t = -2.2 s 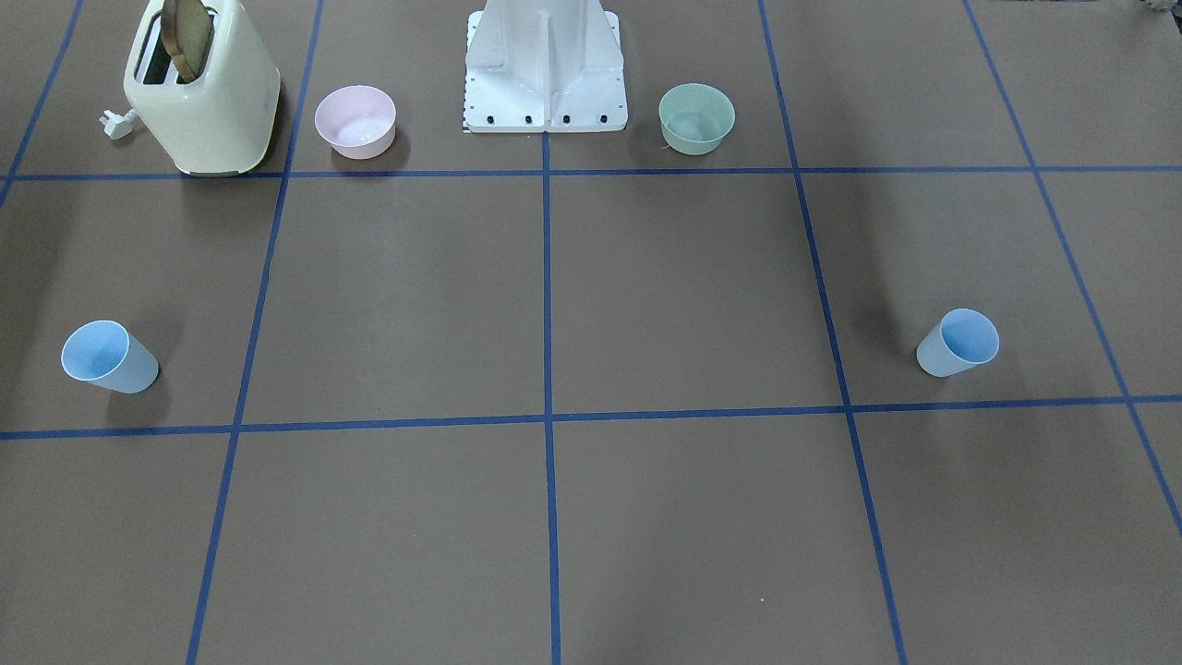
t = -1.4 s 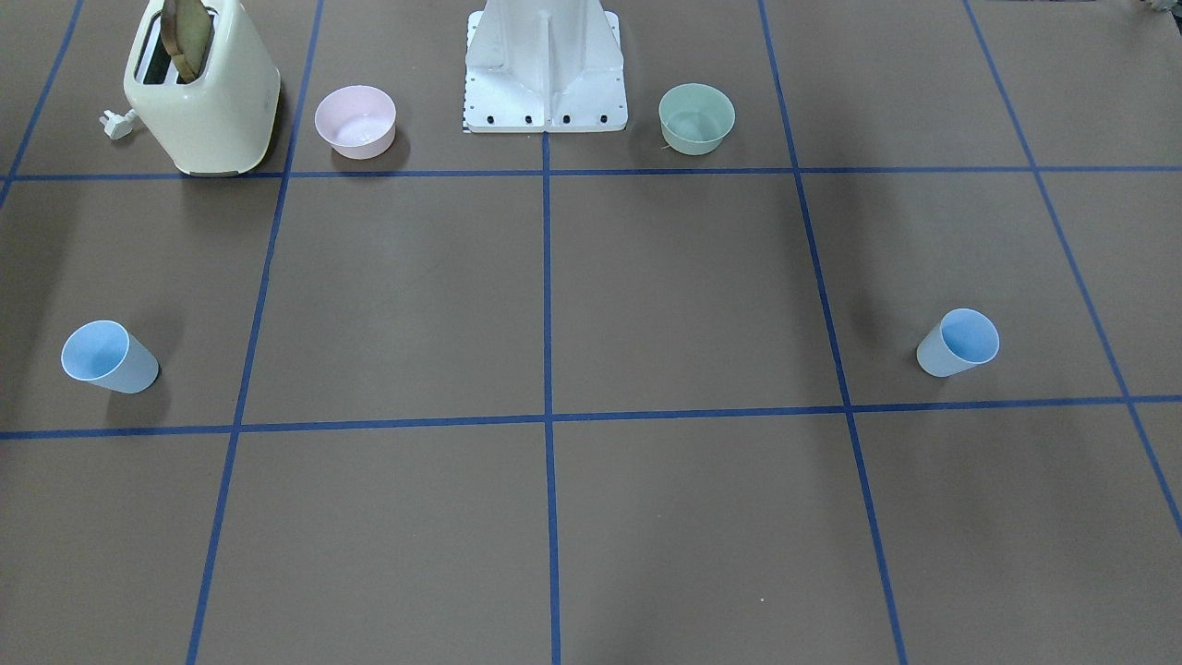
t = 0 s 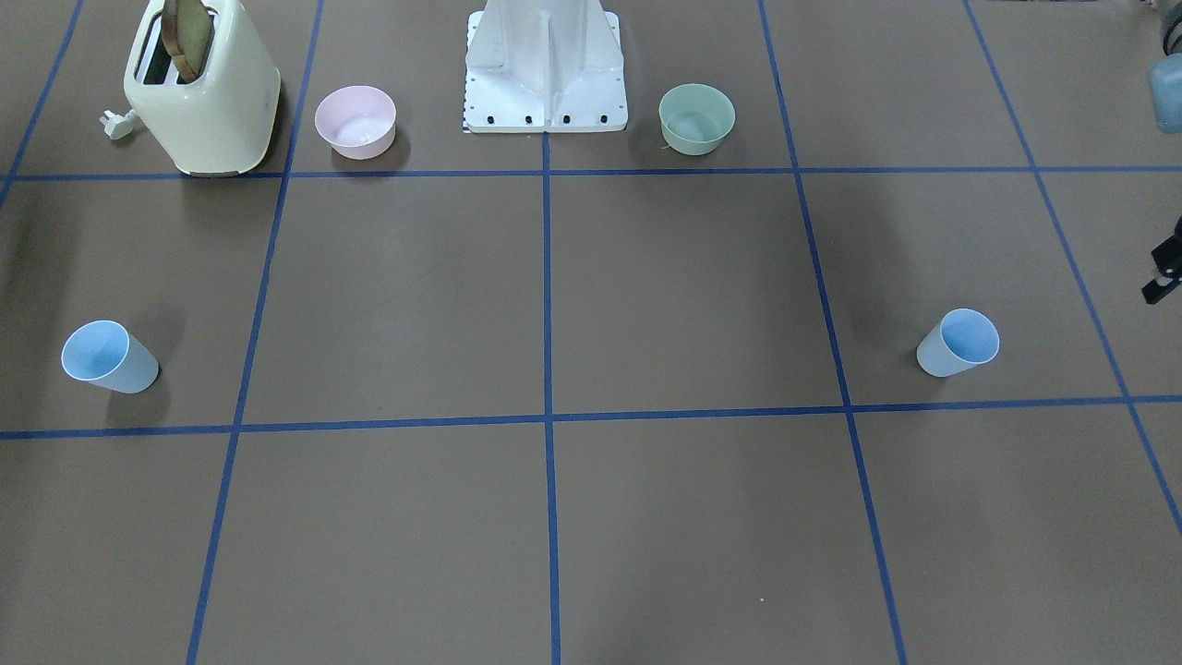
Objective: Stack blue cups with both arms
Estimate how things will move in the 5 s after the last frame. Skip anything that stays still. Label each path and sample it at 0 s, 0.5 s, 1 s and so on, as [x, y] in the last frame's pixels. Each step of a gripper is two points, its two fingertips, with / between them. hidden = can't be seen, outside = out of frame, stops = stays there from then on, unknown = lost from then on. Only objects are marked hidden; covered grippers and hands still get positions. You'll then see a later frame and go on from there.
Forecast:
light blue cup: [957, 344] [957, 344] [957, 345] [957, 350] [947, 346] [923, 329] [815, 329] [694, 319] [572, 309] [559, 301] [552, 294]
robot's left gripper: outside/[1153, 298] [1100, 346]/[1029, 336] [1053, 363]/[988, 352] [1009, 361]/[992, 357] [993, 353]/[992, 353] [964, 336]/[963, 336] [841, 353]/[840, 353] [680, 337]/[679, 337] [601, 304]/[600, 304] [587, 290]/[586, 290] [584, 287]/[583, 287]

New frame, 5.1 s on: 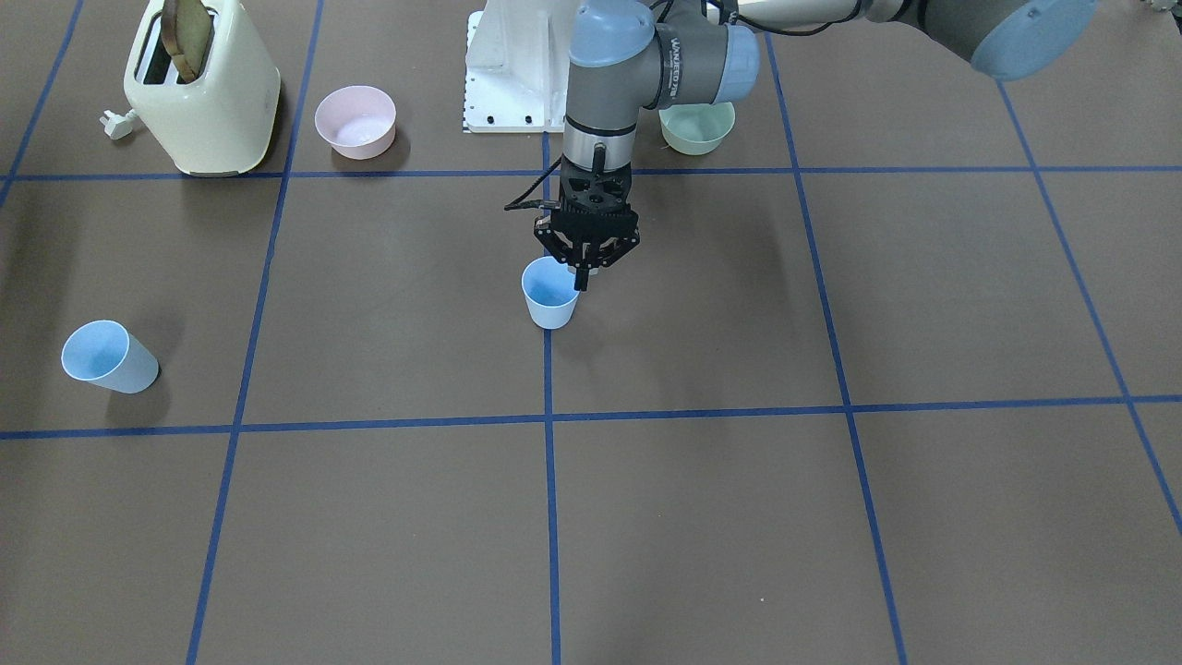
light blue cup: [111, 357] [111, 357] [111, 357] [111, 357] [111, 357] [111, 357] [111, 357] [111, 357] [111, 357] [153, 353] [198, 350]
robot's left gripper: [584, 287]/[582, 287] [606, 275]/[556, 268] [748, 303]/[674, 291] [1056, 344]/[967, 326] outside outside outside outside outside outside outside
robot's right gripper: outside outside outside outside outside [11, 332]/outside [80, 329]/[2, 350] [89, 347]/[12, 368] [93, 358]/[40, 373] [85, 364]/[82, 365] [115, 368]/[113, 369]

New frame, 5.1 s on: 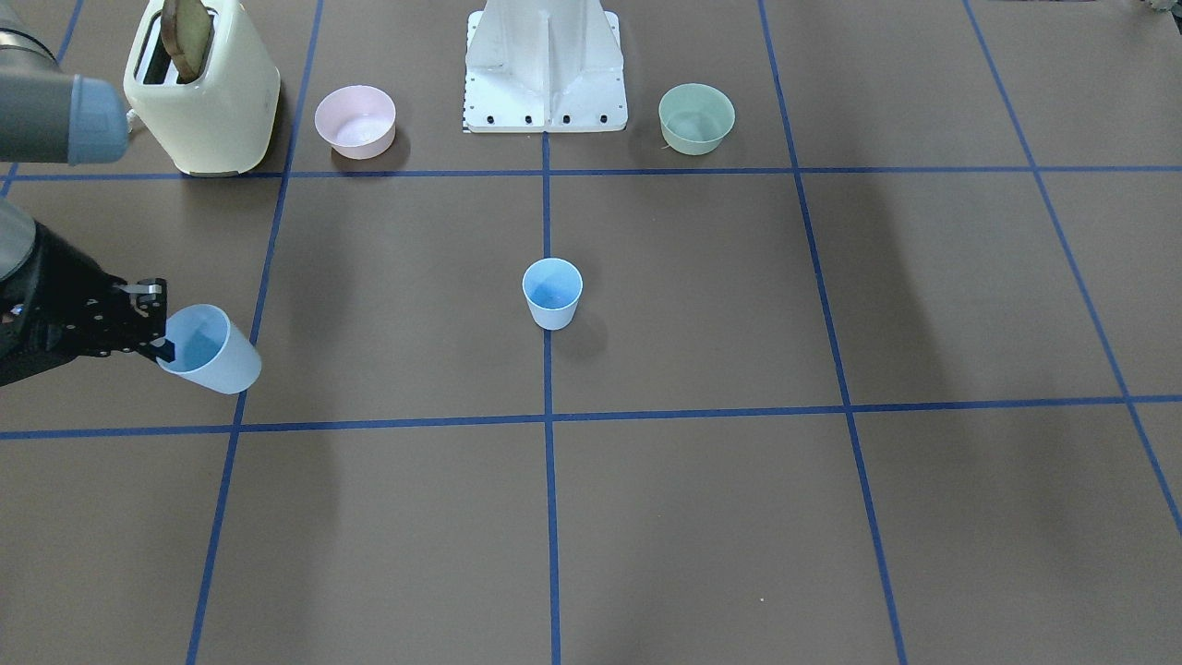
light blue cup: [211, 349] [345, 303] [479, 258] [549, 241] [555, 253] [554, 271] [552, 286] stops
robot's right gripper: [148, 365]/[146, 365] [335, 312]/[333, 313] [487, 258]/[485, 258] [531, 238]/[529, 238] [534, 253]/[532, 253] [531, 272]/[529, 271] [539, 286]/[523, 286] [539, 304]/[462, 303] [313, 390]/[218, 403] outside outside

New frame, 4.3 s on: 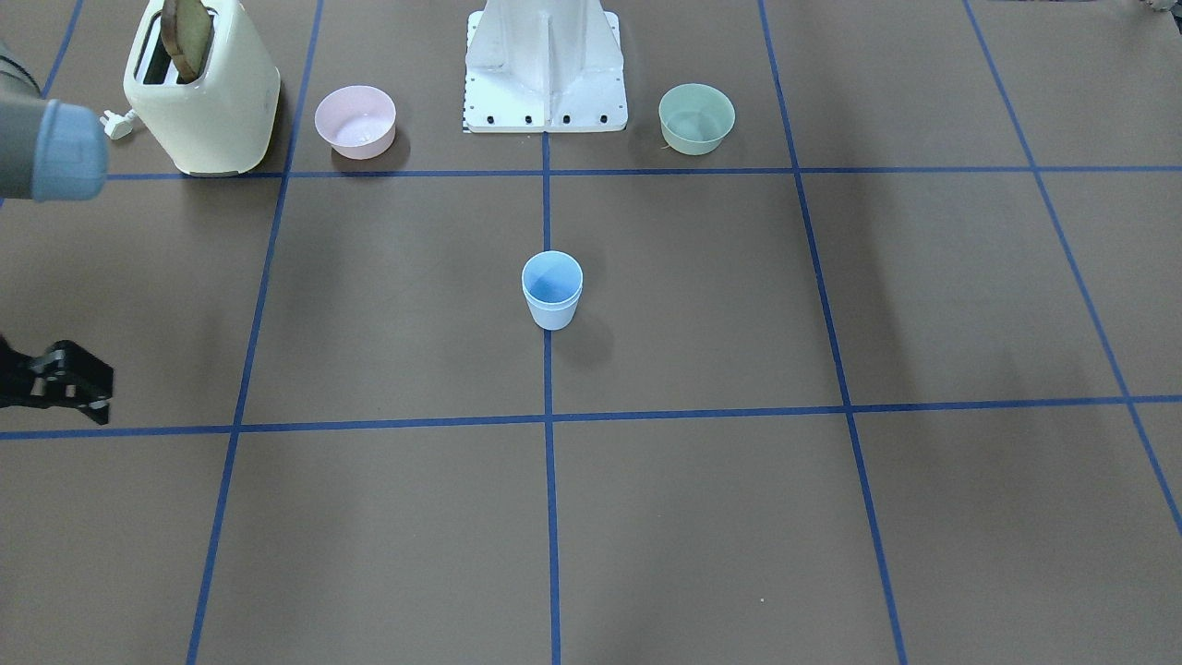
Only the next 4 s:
robot's right gripper: [113, 424]/[7, 445] outside outside outside outside outside outside stops

